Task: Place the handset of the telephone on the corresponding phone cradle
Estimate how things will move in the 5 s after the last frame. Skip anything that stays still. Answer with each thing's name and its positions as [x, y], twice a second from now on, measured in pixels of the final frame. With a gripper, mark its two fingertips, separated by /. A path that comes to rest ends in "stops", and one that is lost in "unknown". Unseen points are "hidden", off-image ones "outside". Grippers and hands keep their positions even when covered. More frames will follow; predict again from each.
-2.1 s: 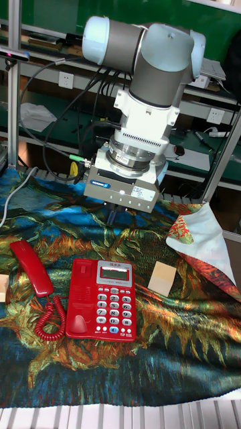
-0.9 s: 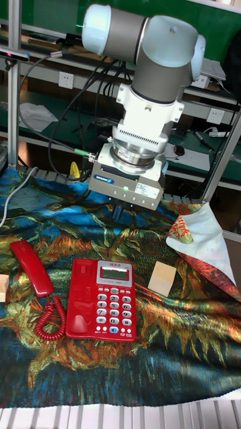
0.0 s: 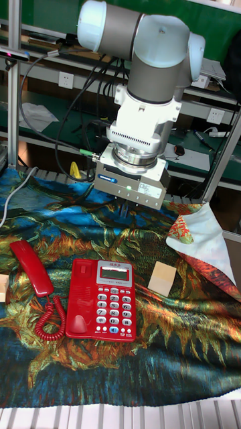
black two-finger gripper: [121, 216]/[125, 218] [119, 219]/[123, 220] [117, 221]/[121, 222] [116, 224]/[120, 225] [116, 227]/[120, 227] [114, 226]/[118, 227] [100, 221]/[104, 221] [78, 217]/[83, 217] [56, 213]/[64, 214] [51, 214]/[65, 214] [50, 215]/[63, 216]

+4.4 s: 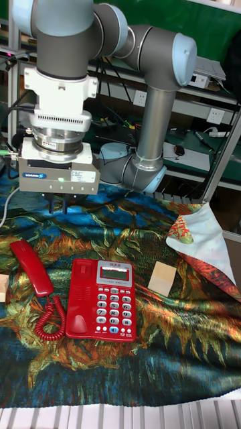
black two-finger gripper: [51, 213]/[65, 214] [50, 214]/[64, 215] [49, 216]/[63, 217] [47, 217]/[60, 219] [41, 218]/[54, 219] [40, 221]/[53, 221] [39, 225]/[52, 224] [37, 227]/[59, 225] [32, 229]/[55, 227] [27, 231]/[49, 229] [21, 233]/[43, 230]

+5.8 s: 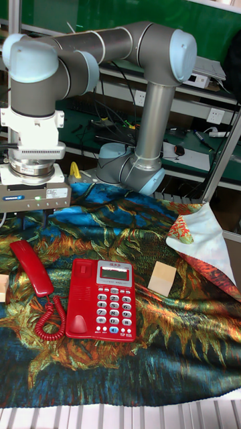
black two-finger gripper: [23, 230]/[44, 228] [26, 232]/[47, 229] [29, 235]/[50, 231] [29, 238]/[51, 234] [23, 250]/[44, 245] [22, 257]/[42, 252] [21, 263]/[41, 258] [22, 265]/[41, 261] [20, 265]/[43, 259] [17, 263]/[46, 256] [16, 266]/[45, 259]

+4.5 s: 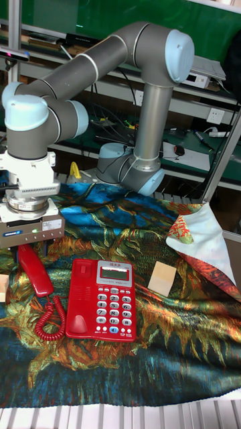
red telephone handset: [32, 268] [32, 268] [32, 268] [32, 268] [33, 269] [33, 269] [33, 269] [32, 268] [32, 266] [33, 263] [32, 261]
black two-finger gripper: [17, 263]/[46, 256] [16, 266]/[45, 259] [16, 270]/[44, 263] [17, 273]/[45, 265] [19, 274]/[44, 267] [21, 275]/[43, 269] [21, 274]/[42, 269] [20, 272]/[42, 268] [21, 269]/[42, 266] [21, 267]/[43, 264] [21, 264]/[43, 261]

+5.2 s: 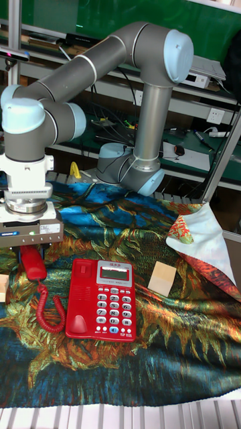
red telephone handset: [32, 259] [33, 257] [34, 255] [34, 253] [35, 247] [35, 241] [40, 240] [46, 239] [46, 244] [45, 250] [45, 253]
black two-finger gripper: [20, 263]/[43, 260] [21, 259]/[44, 256] [21, 257]/[44, 255] [22, 255]/[45, 253] [22, 249]/[46, 247] [23, 243]/[47, 241] [27, 242]/[52, 241] [33, 240]/[58, 240] [33, 245]/[58, 245] [33, 251]/[58, 252] [32, 253]/[57, 255]

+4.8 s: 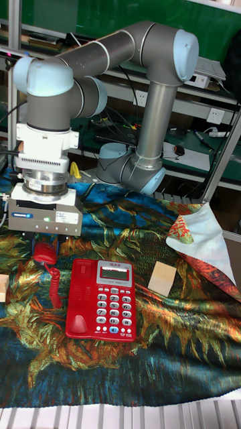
red telephone handset: [45, 254] [44, 251] [43, 249] [42, 249] [41, 250] [39, 250] [42, 251] [45, 251] [46, 250] [48, 251] [57, 253]
black two-finger gripper: [32, 254]/[58, 256] [32, 251]/[57, 254] [32, 248]/[56, 252] [32, 248]/[56, 253] [33, 248]/[56, 254] [32, 248]/[54, 255] [34, 249]/[57, 255] [37, 249]/[60, 255] [38, 249]/[61, 255] [39, 249]/[63, 255] [48, 251]/[72, 256]

